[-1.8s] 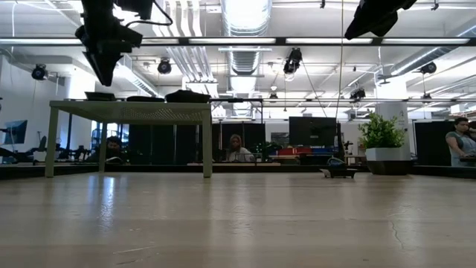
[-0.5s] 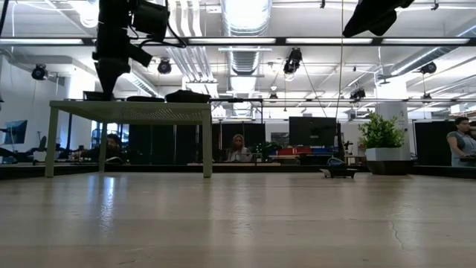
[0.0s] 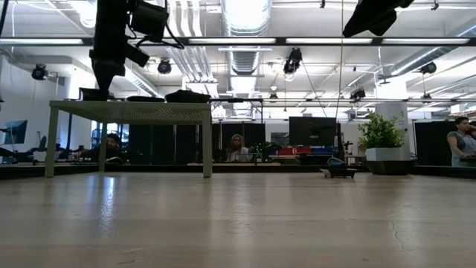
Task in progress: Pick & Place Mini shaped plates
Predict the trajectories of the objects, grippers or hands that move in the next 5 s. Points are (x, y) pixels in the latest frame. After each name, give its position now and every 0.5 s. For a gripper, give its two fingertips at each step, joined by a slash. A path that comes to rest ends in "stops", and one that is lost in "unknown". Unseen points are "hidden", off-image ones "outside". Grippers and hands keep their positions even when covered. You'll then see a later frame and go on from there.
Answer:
robot's left gripper: (101, 90)/(101, 90) (103, 91)/(103, 91) (104, 88)/(104, 91) (123, 62)/(124, 63) (141, 3)/(141, 3) outside outside outside outside outside outside
robot's right gripper: (347, 32)/(346, 35) (347, 32)/(346, 35) (347, 32)/(346, 35) (347, 31)/(346, 35) (347, 32)/(346, 35) (342, 36)/(342, 40) (369, 77)/(371, 77) (382, 100)/(385, 100) (372, 111)/(375, 110) (372, 122)/(375, 121) (368, 139)/(379, 136)

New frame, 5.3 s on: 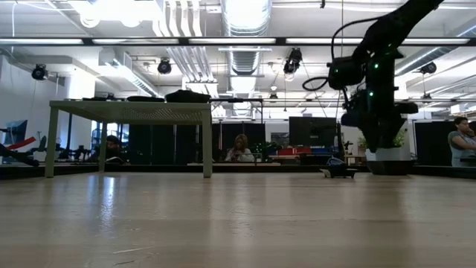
black square bowl: (390, 167) (390, 167) (390, 167) (369, 150) (348, 133) (328, 125) (315, 154) (312, 164) (312, 171) stops
robot's left gripper: outside outside outside outside outside outside outside outside outside outside (239, 57)/(239, 57)
robot's right gripper: (373, 151)/(385, 147) (369, 166)/(380, 162) (376, 168)/(379, 166) (378, 158)/(378, 158) (357, 127)/(357, 127) (332, 121)/(332, 121) (321, 152)/(321, 152) (323, 165)/(323, 165) (324, 163)/(322, 161) (327, 89)/(323, 91) outside/(341, 4)

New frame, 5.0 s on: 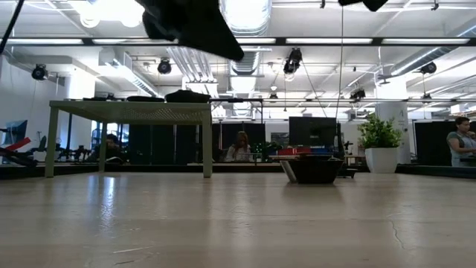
black square bowl: (312, 171) (312, 171) (312, 171) (312, 171) (312, 171) (312, 171) (312, 171) (305, 167) (305, 143) (265, 89) (221, 44)
robot's left gripper: (239, 57)/(239, 57) (262, 100)/(264, 99) (261, 113)/(270, 108) (279, 140)/(289, 134) (278, 159)/(288, 153) (279, 165)/(288, 160) (278, 166)/(287, 160) (278, 167)/(278, 167) (280, 139)/(280, 139) (254, 66)/(254, 66) (197, 36)/(197, 36)
robot's right gripper: outside/(341, 4) outside stops

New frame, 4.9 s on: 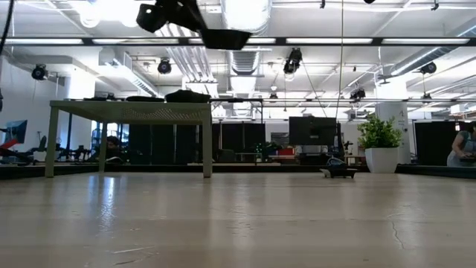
black square bowl: (225, 39) (206, 60) (192, 79) (193, 82) (189, 90) (187, 95) stops
robot's left gripper: (207, 36)/(207, 36) (177, 49)/(177, 49) (178, 71)/(178, 71) (178, 74)/(178, 74) (177, 75)/(179, 73) (177, 54)/(179, 53) (193, 2)/outside outside outside outside outside
robot's right gripper: outside outside outside outside outside outside (401, 13)/(394, 18) outside outside outside outside

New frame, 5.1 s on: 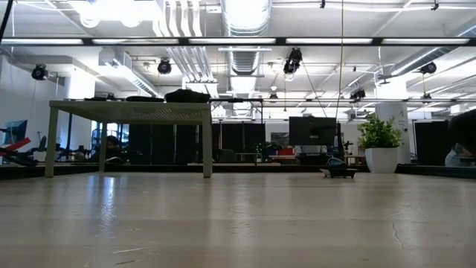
black shallow curved plate: hidden hidden (388, 124) (364, 133) (324, 147) (285, 162) (274, 175) (275, 179) stops
robot's left gripper: outside outside outside outside outside outside outside outside (207, 31)/(208, 29) (206, 109)/(208, 108) (230, 150)/(233, 149)
robot's right gripper: outside outside (443, 101)/(443, 101) (311, 132)/(311, 132) (285, 161)/(285, 161) (275, 153)/(275, 153) (275, 150)/(273, 152) (313, 123)/(305, 129) (340, 20)/(326, 34) (351, 9)/(334, 22) (348, 8)/(332, 21)

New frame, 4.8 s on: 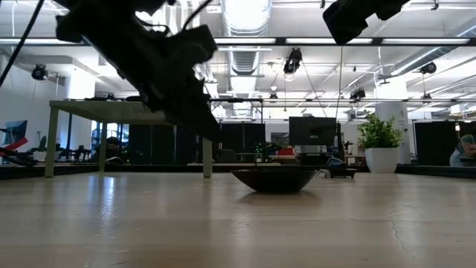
black shallow curved plate: (275, 179) (275, 179) (275, 179) (275, 179) (276, 179) (278, 156) (260, 103) (223, 44) (191, 39) (161, 46) (142, 58)
robot's left gripper: (216, 138)/(219, 138) (243, 157)/(247, 157) (249, 162)/(254, 160) (250, 165)/(255, 163) (252, 181)/(257, 180) (258, 160)/(258, 160) (247, 98)/(247, 98) (215, 41)/(215, 41) (176, 23)/(176, 23) (146, 26)/(146, 26) (130, 55)/(130, 55)
robot's right gripper: (347, 11)/(330, 24) (349, 9)/(333, 22) (349, 10)/(333, 23) (349, 10)/(333, 22) (350, 11)/(333, 24) (352, 14)/(335, 26) (353, 17)/(336, 29) (354, 21)/(337, 33) (355, 22)/(338, 34) (355, 22)/(338, 34) (351, 17)/(334, 29)

